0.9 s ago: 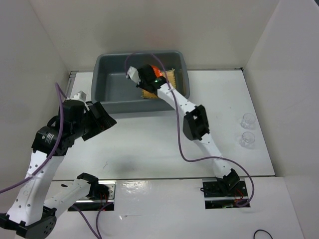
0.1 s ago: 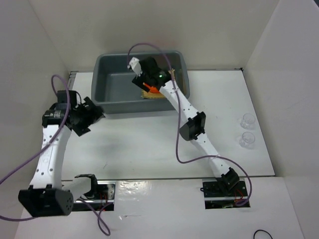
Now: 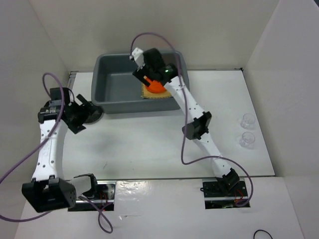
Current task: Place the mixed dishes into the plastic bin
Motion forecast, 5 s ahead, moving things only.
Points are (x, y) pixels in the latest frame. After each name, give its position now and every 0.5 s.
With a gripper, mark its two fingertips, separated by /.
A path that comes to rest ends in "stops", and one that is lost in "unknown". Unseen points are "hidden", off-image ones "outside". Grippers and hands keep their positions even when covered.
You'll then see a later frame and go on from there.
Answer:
black plate: (90, 113) (90, 113) (90, 113) (89, 110) (88, 109) (76, 93) (107, 57) (154, 54) (153, 78) (154, 79) (155, 82)
robot's left gripper: (86, 126)/(98, 113) (77, 127)/(82, 111) (83, 133)/(86, 118) (84, 122)/(85, 111) (85, 118)/(85, 118) (66, 100)/(66, 100) (96, 60)/(96, 60) (146, 65)/(146, 65) (147, 85)/(147, 85) (149, 91)/(156, 80) (141, 62)/(151, 51)
robot's right gripper: (146, 79)/(156, 67) (191, 60)/(209, 50) (198, 68)/(218, 57) (202, 70)/(221, 59) (202, 71)/(222, 60) (200, 69)/(219, 59) (200, 70)/(219, 59) (205, 79)/(224, 68) (210, 84)/(229, 73) (213, 88)/(231, 77) (239, 110)/(258, 107)

